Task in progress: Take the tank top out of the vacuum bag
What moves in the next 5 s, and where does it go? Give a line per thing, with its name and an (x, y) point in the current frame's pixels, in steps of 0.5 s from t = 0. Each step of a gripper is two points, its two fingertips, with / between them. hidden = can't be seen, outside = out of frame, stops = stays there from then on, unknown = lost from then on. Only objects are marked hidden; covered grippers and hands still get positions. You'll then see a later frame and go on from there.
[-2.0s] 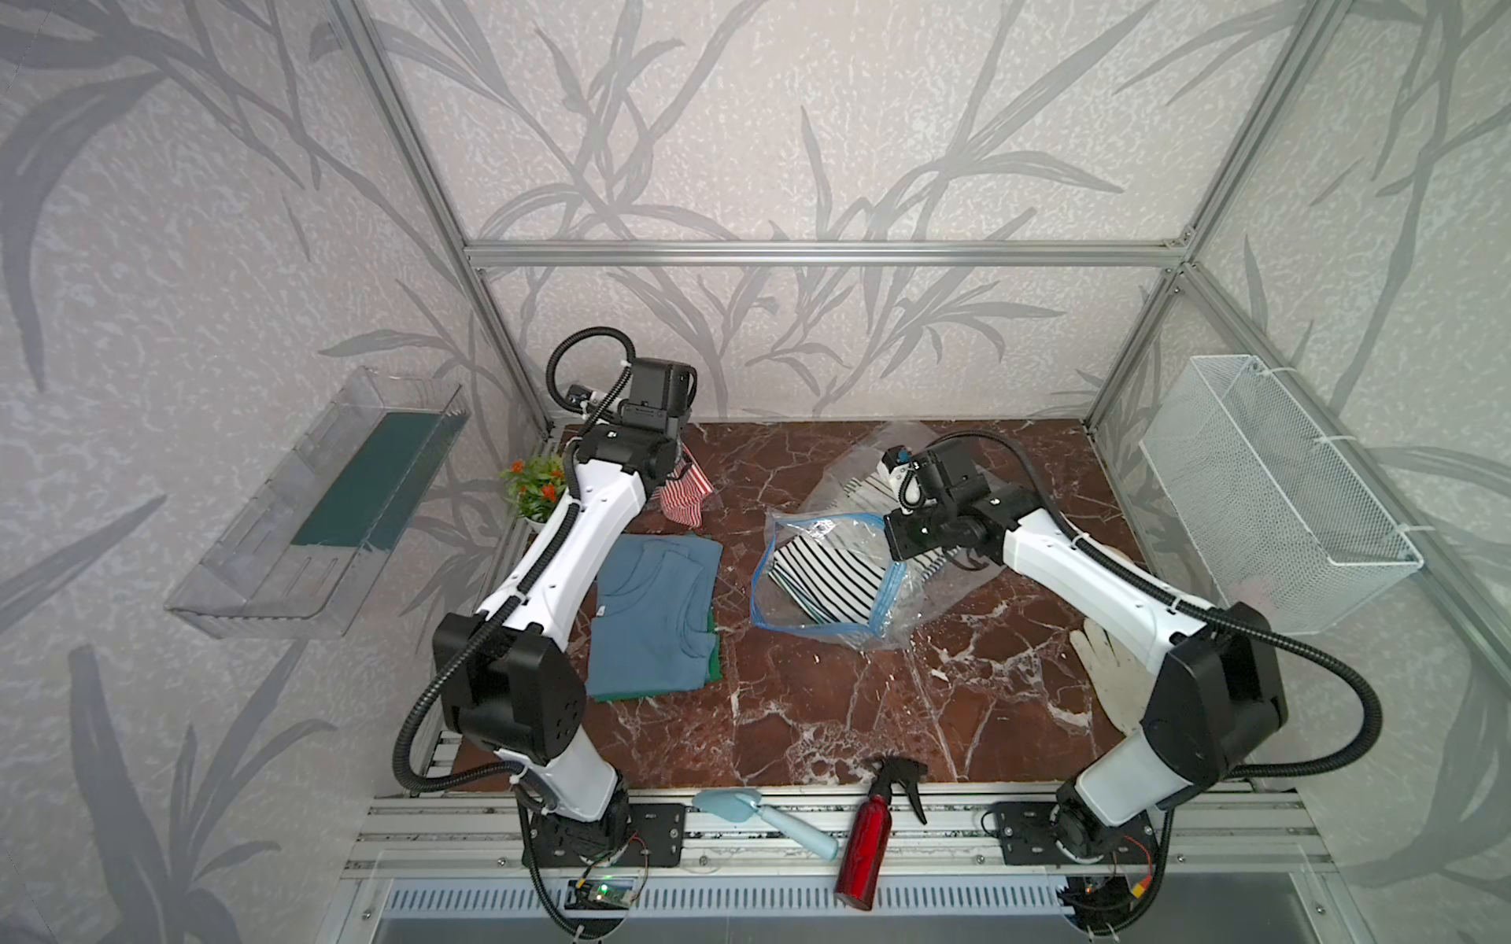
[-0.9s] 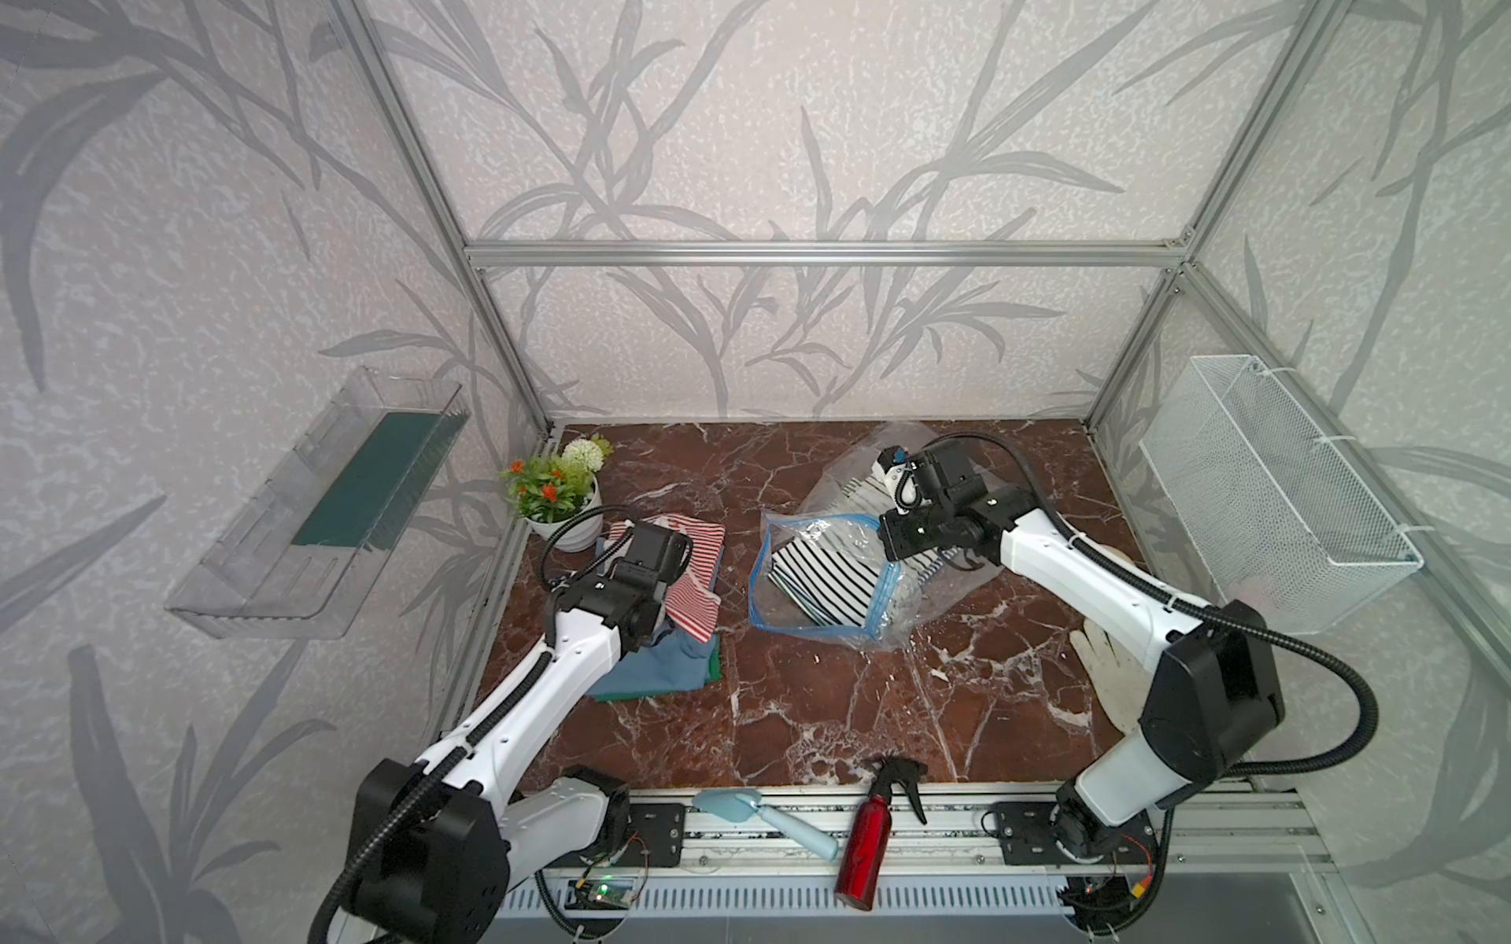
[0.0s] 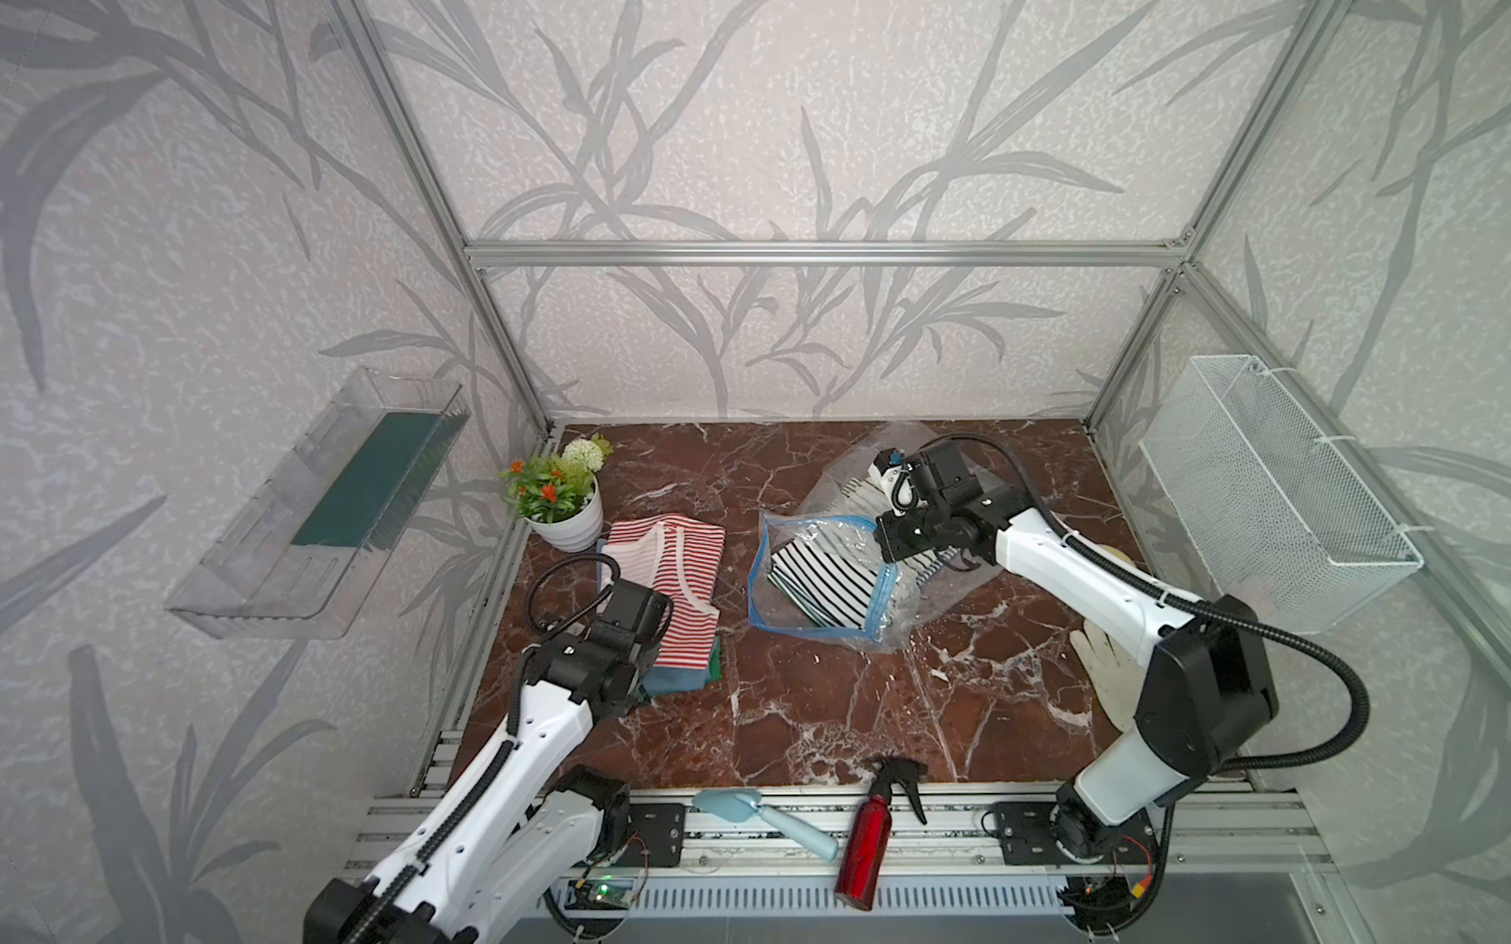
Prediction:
robot's left gripper: (619, 678)/(634, 654) (682, 641)/(705, 634) (688, 652)/(711, 652) (681, 656)/(700, 655) (683, 668)/(697, 666) (686, 663)/(686, 663) (693, 640)/(693, 640) (668, 630)/(686, 623) (595, 674)/(609, 662) (607, 693)/(613, 687) (603, 672)/(603, 672)

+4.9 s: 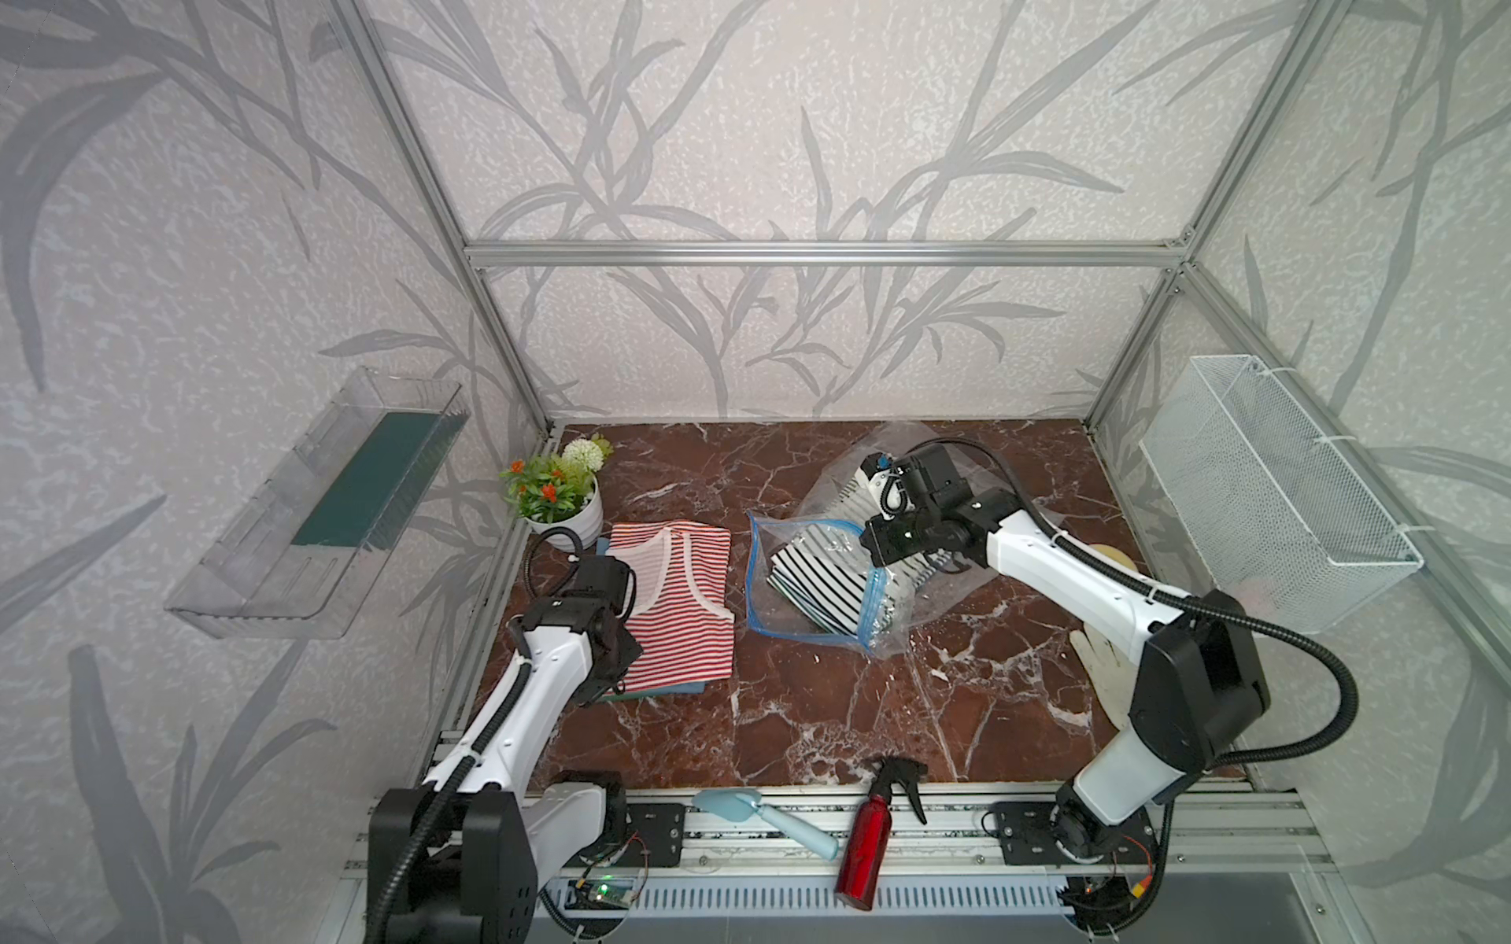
robot's left gripper: (606, 677)/(606, 677) (596, 685)/(610, 673) (608, 685)/(614, 680) (607, 677)/(607, 677) (590, 648)/(590, 648) (586, 682)/(586, 682) (572, 681)/(588, 667) (612, 653)/(627, 642) (668, 595)/(681, 588) (796, 582)/(803, 580) (814, 608)/(822, 607)
robot's right gripper: (859, 539)/(860, 539) (859, 539)/(859, 539) (858, 539)/(859, 539) (859, 540)/(859, 540) (858, 540)/(858, 540) (857, 541)/(857, 541) (857, 542)/(857, 542) (856, 544)/(856, 544) (852, 543)/(852, 543) (839, 541)/(839, 541) (820, 527)/(820, 527)

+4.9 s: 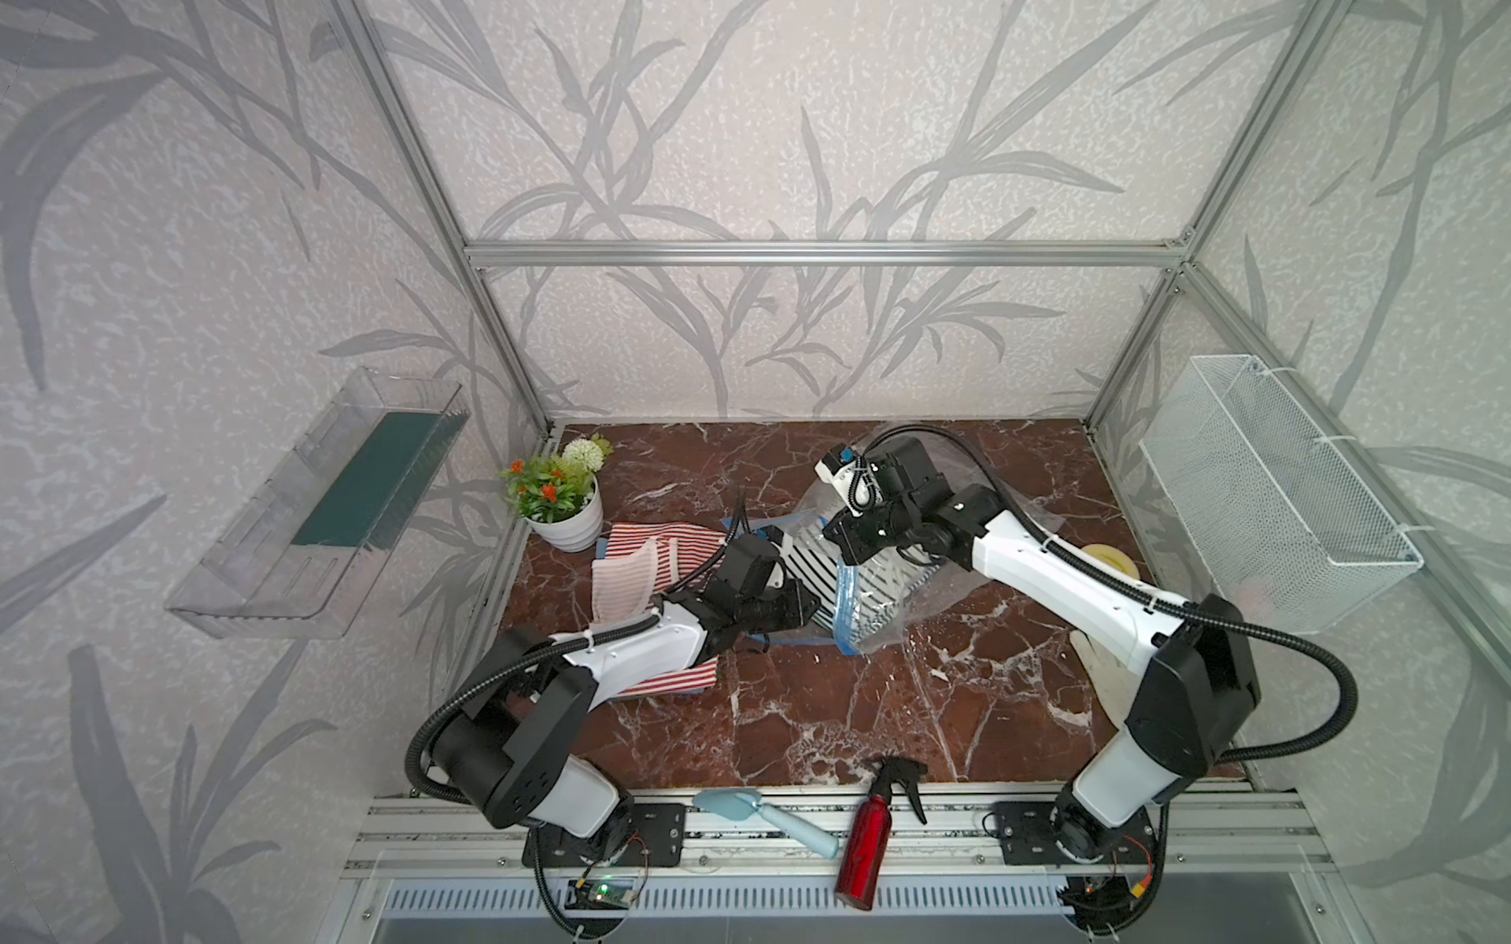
black-and-white striped tank top: (848, 581) (848, 581) (848, 581) (848, 581) (847, 580) (846, 578) (845, 576) (840, 577) (833, 579) (822, 583) (811, 593)
robot's left gripper: (813, 604)/(820, 603) (809, 613)/(823, 608) (813, 605)/(823, 599) (814, 599)/(823, 594) (820, 594)/(827, 589) (823, 581)/(823, 581) (817, 564)/(817, 564) (810, 568)/(810, 568) (809, 555)/(809, 555) (788, 562)/(788, 562) (758, 624)/(758, 624)

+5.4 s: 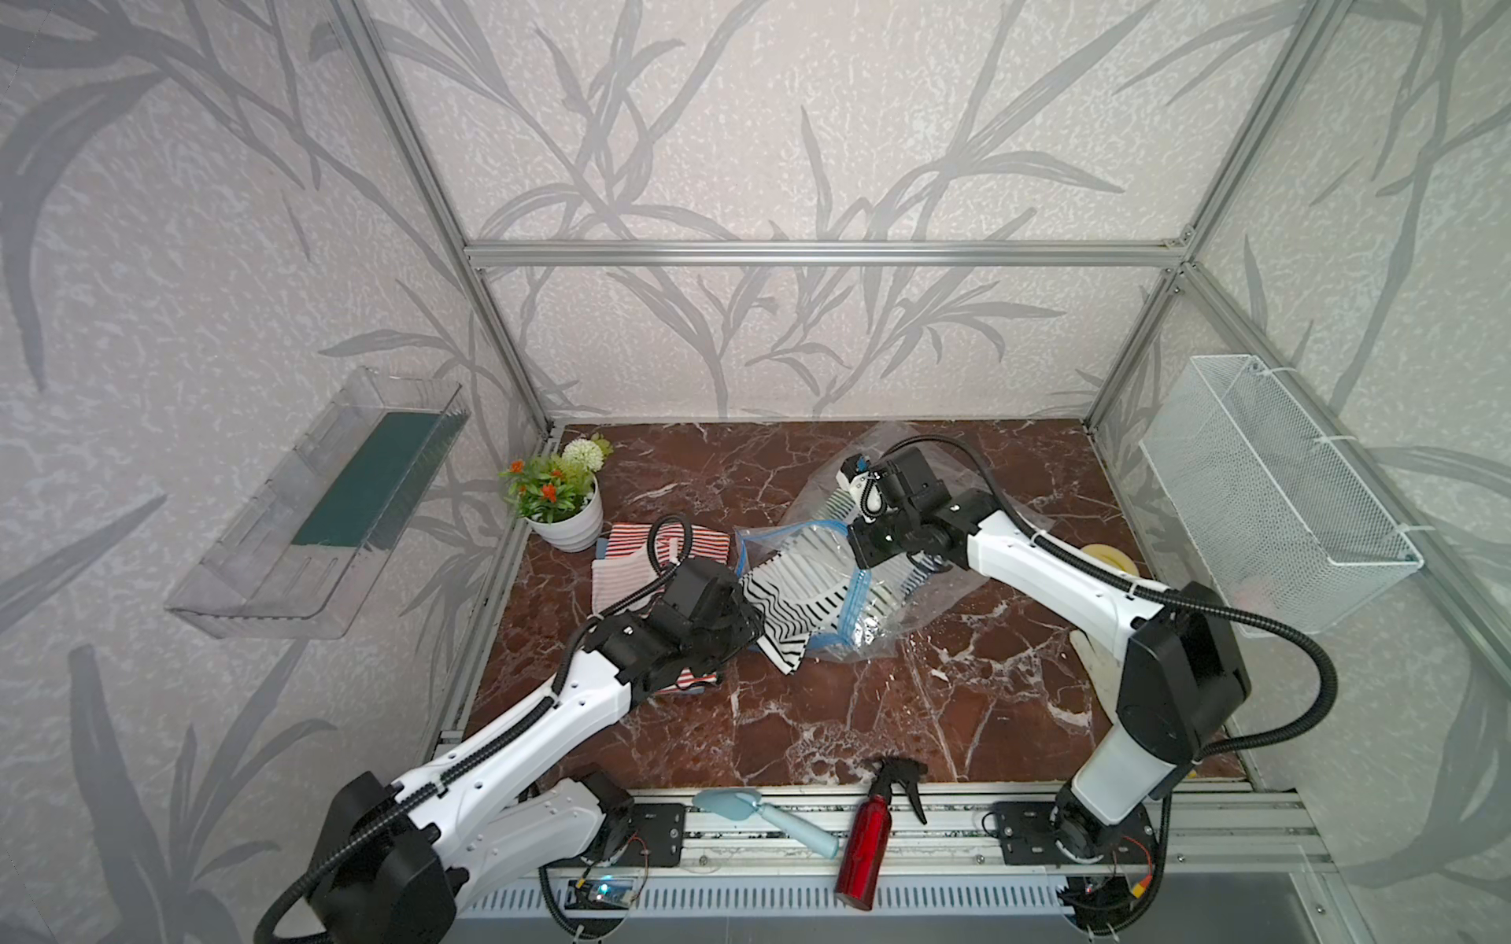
black-and-white striped tank top: (807, 595) (807, 595) (806, 592) (801, 589) (781, 584) (755, 577) (729, 559) (708, 546) (699, 542) (686, 523) (679, 526)
robot's left gripper: (736, 639)/(763, 618) (740, 636)/(767, 607) (764, 611)/(771, 603) (765, 585)/(765, 585) (752, 566)/(753, 566) (727, 525)/(727, 524) (688, 500)/(688, 500) (659, 484)/(659, 484) (650, 470)/(650, 470) (657, 446)/(657, 446) (655, 431)/(655, 431)

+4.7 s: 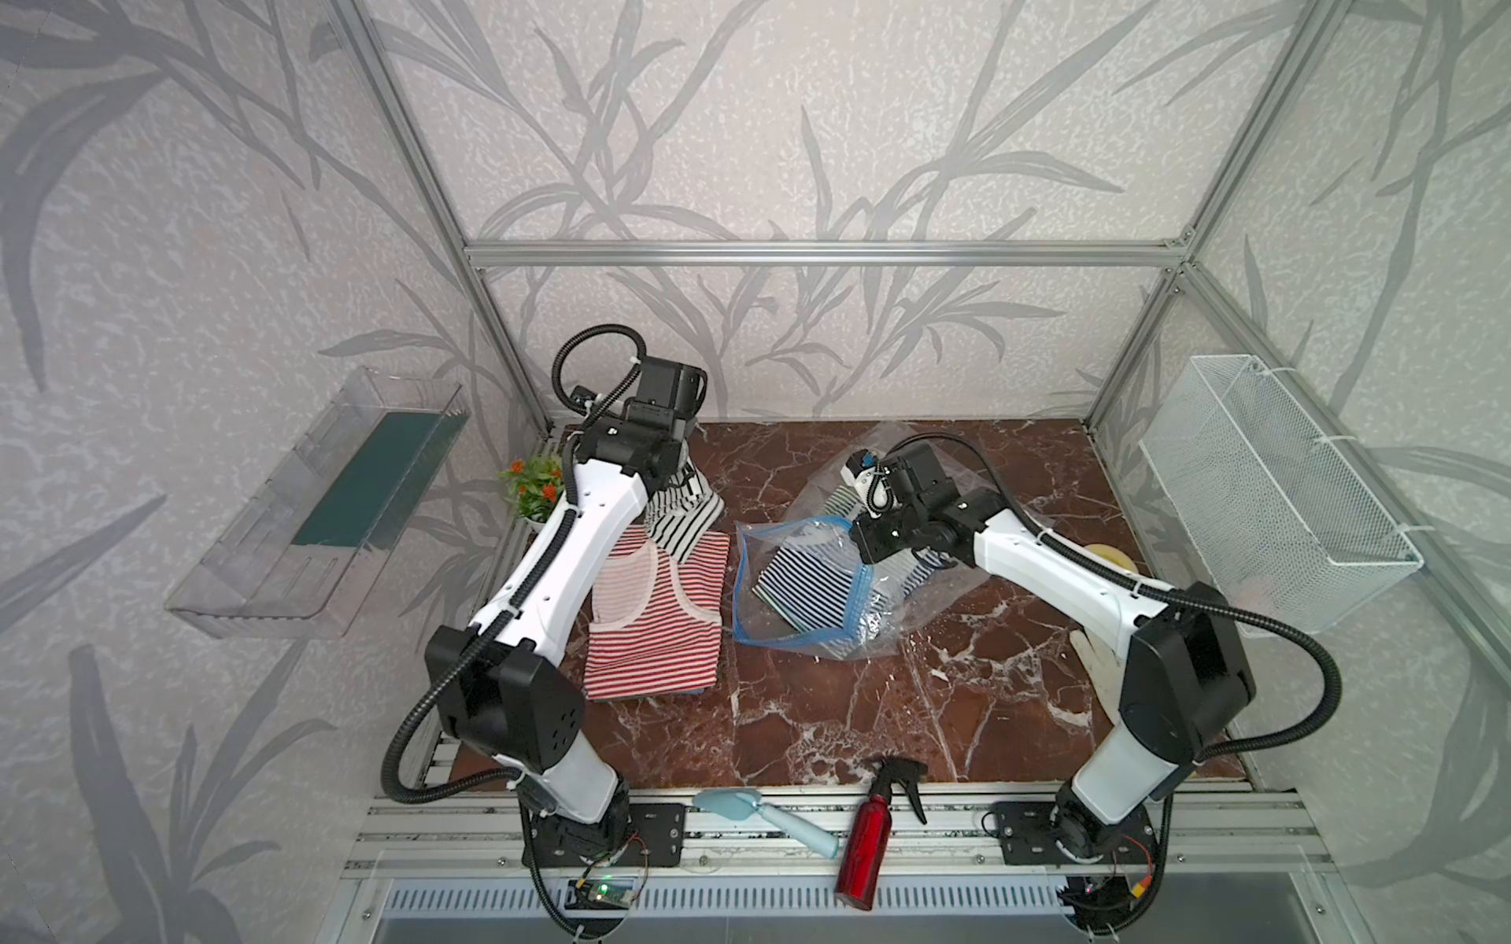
black-and-white striped tank top: (678, 507) (681, 543) (679, 575) (668, 590) stops
robot's left gripper: (655, 434)/(655, 433) (643, 492)/(643, 492) (645, 592)/(645, 592) (660, 623)/(660, 623) (664, 640)/(675, 623) (667, 646)/(686, 631) (596, 679)/(616, 660) (616, 685)/(639, 664) (630, 681)/(649, 665) (639, 671)/(639, 671) (619, 633)/(619, 633)

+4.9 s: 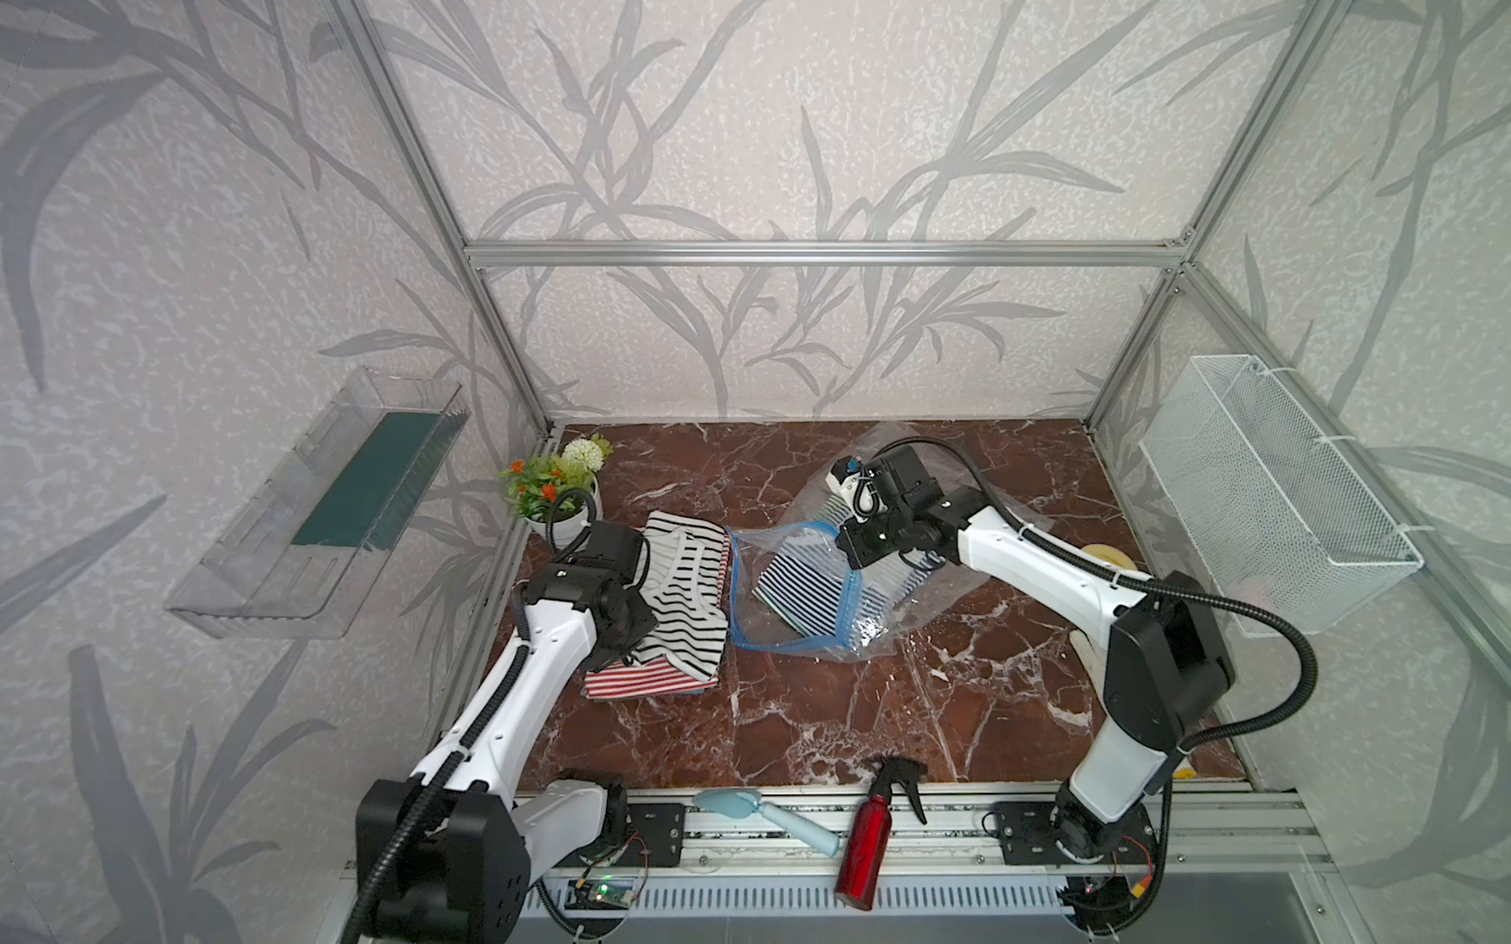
robot's left gripper: (627, 642)/(627, 642) (597, 653)/(597, 653) (582, 675)/(594, 667) (666, 638)/(691, 631) (692, 665)/(717, 666) (688, 663)/(688, 663) (686, 656)/(694, 656) (688, 662)/(703, 662) (688, 667)/(688, 667) (697, 642)/(697, 642) (667, 606)/(691, 601)

